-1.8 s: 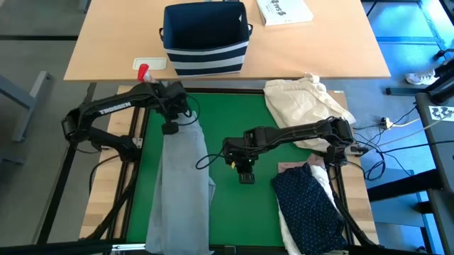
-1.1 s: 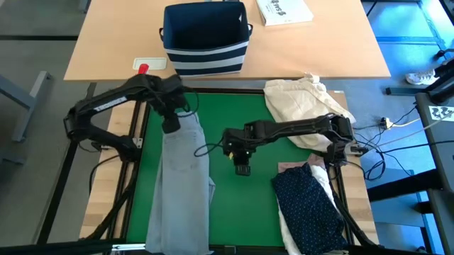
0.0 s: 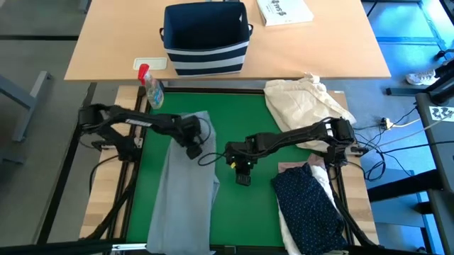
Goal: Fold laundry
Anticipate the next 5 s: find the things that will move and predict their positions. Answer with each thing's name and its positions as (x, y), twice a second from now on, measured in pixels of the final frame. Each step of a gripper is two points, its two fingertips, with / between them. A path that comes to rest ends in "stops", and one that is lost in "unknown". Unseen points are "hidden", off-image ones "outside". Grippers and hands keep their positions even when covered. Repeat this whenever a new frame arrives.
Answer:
light blue jeans: (185, 186) (195, 177) (202, 171) stops
robot's left gripper: (192, 147)/(195, 152) (216, 119)/(217, 125) (230, 95)/(231, 102) (202, 120)/(206, 126) (185, 174)/(190, 178) (188, 179)/(193, 183) (189, 180)/(194, 184) (189, 179)/(194, 183) (190, 182)/(193, 184) (185, 183)/(186, 183) (182, 183)/(182, 183)
robot's right gripper: (237, 175)/(237, 171) (243, 164)/(244, 160) (245, 153)/(246, 148) (246, 154)/(247, 149) (243, 154)/(243, 149) (243, 154)/(243, 149) (243, 154)/(244, 149) (243, 155)/(244, 150) (243, 155)/(244, 150) (242, 163)/(243, 158) (236, 162)/(236, 160)

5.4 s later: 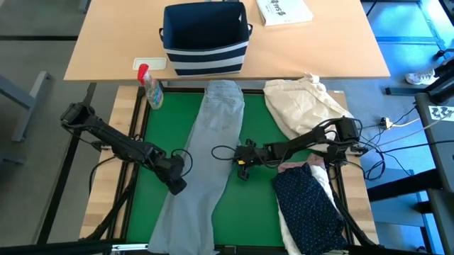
robot's left gripper: (178, 186)/(178, 186) (168, 182)/(168, 182) (170, 188)/(173, 192) (162, 221)/(167, 224) (163, 228)/(168, 232) (167, 226)/(171, 230) (165, 227)/(167, 229) (167, 230)/(171, 234) (171, 232)/(174, 235) (170, 230)/(172, 232) (157, 242)/(157, 242)

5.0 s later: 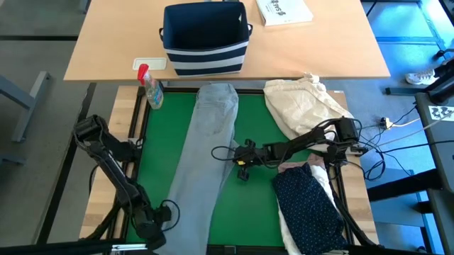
robot's left gripper: (157, 242)/(157, 242) (157, 232)/(157, 233) (150, 232)/(152, 238) (154, 230)/(153, 237) (161, 214)/(159, 221) (157, 217)/(154, 224) (145, 231)/(147, 238) (150, 238)/(153, 247) (154, 238)/(156, 247) (160, 238)/(161, 243) (164, 234)/(164, 234)
robot's right gripper: (235, 161)/(235, 161) (235, 161)/(235, 161) (235, 164)/(235, 164) (221, 196)/(221, 186) (211, 199)/(214, 190) (194, 237)/(195, 226) (198, 235)/(200, 224) (202, 238)/(203, 226) (203, 237)/(205, 225) (202, 234)/(204, 223) (205, 233)/(207, 221)

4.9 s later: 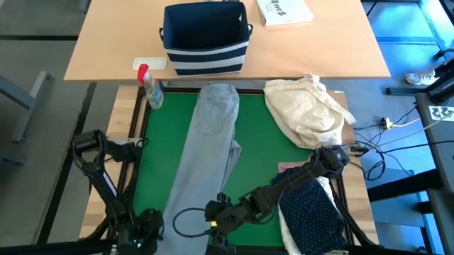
light blue jeans: (199, 172) (196, 171) (194, 170) (193, 169) (194, 169) (194, 169) (194, 169) (194, 169) (196, 167) (199, 163) (203, 157)
robot's left gripper: (163, 238)/(163, 238) (167, 209)/(167, 209) (173, 176)/(174, 176) (173, 175)/(175, 180) (163, 203)/(161, 211) (159, 219)/(155, 227) (160, 229)/(156, 236) (162, 223)/(158, 232) (169, 226)/(168, 228) (166, 220)/(165, 221) (178, 202)/(177, 203)
robot's right gripper: (205, 233)/(206, 221) (208, 234)/(210, 222) (205, 226)/(207, 214) (204, 225)/(207, 214) (202, 225)/(205, 214) (190, 242)/(191, 231) (193, 237)/(194, 225) (194, 237)/(195, 225) (194, 236)/(195, 224) (196, 241)/(197, 228) (200, 230)/(201, 217)

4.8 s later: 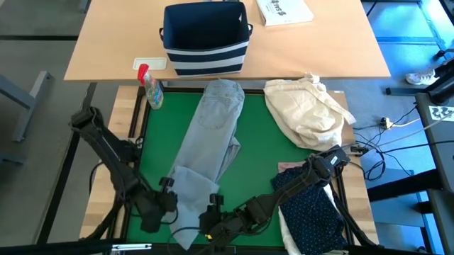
light blue jeans: (201, 160) (204, 152) (205, 150) (206, 147) (206, 147) (205, 147) (204, 147) (204, 147) (203, 146) (203, 146) (205, 143)
robot's left gripper: (172, 210)/(172, 211) (180, 195)/(180, 196) (181, 186)/(181, 187) (181, 186)/(181, 187) (184, 180)/(183, 185) (167, 160)/(165, 168) (157, 153)/(156, 161) (161, 151)/(160, 157) (169, 159)/(168, 165) (169, 158)/(166, 166) (167, 140)/(166, 149)
robot's right gripper: (199, 232)/(199, 219) (205, 217)/(207, 204) (218, 206)/(221, 194) (205, 201)/(208, 190) (204, 192)/(204, 192) (206, 182)/(206, 182) (204, 171)/(204, 171) (195, 163)/(195, 163) (191, 171)/(191, 171) (195, 167)/(195, 167) (206, 131)/(206, 131)

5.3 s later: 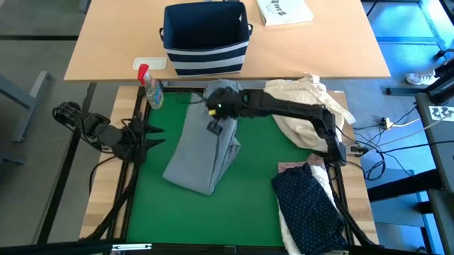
light blue jeans: (206, 140) (210, 133) (211, 130) (211, 130) (211, 130) (210, 137) (214, 153) (219, 161) stops
robot's left gripper: (165, 133)/(166, 142) (165, 127)/(167, 135) (165, 127)/(167, 134) (165, 130)/(167, 138) (174, 142)/(176, 150) (181, 157)/(183, 164) (189, 186)/(189, 191) (201, 147)/(204, 154) (196, 132)/(200, 137) (196, 139)/(200, 145) (210, 110)/(213, 117)
robot's right gripper: (211, 112)/(211, 111) (223, 90)/(223, 90) (232, 90)/(233, 89) (236, 97)/(241, 90) (202, 142)/(207, 133) (203, 170)/(208, 162) (227, 205)/(228, 195) (228, 158)/(229, 147) (223, 106)/(228, 99) (231, 108)/(236, 101) (217, 140)/(221, 131)

